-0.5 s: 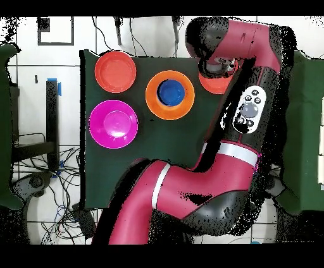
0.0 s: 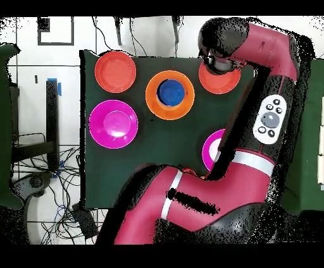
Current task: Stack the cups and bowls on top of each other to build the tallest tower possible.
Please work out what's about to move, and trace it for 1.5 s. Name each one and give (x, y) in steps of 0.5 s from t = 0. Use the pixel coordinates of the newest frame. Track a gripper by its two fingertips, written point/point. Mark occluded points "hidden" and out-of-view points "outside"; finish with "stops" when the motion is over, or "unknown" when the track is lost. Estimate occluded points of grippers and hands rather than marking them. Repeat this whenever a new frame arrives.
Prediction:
gripper: (217, 64)/(229, 66) (221, 57)/(232, 60) (210, 63)/(221, 65) (198, 78)/(209, 80)

